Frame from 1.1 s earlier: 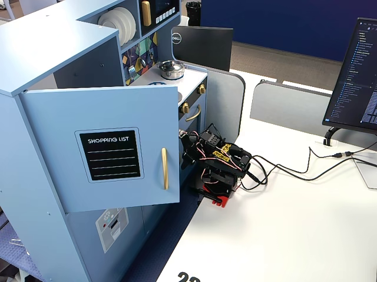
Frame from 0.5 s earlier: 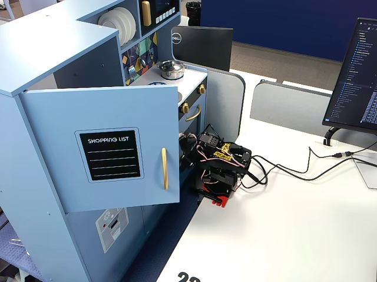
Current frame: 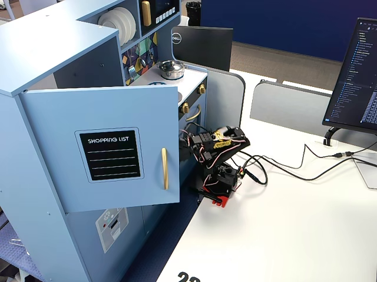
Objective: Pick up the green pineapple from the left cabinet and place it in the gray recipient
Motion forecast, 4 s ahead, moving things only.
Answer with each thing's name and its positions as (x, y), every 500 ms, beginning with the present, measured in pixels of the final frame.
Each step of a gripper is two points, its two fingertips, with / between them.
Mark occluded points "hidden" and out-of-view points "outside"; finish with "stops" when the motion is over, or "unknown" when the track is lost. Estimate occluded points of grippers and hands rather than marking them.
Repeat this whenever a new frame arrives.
black robot gripper: (155, 160)/(159, 166) (136, 147)/(141, 161) (123, 149)/(128, 161) (124, 147)/(127, 153) (149, 117)/(151, 122) (140, 98)/(142, 104) (137, 91)/(139, 97) (158, 130)/(160, 135) (171, 166)/(175, 169)

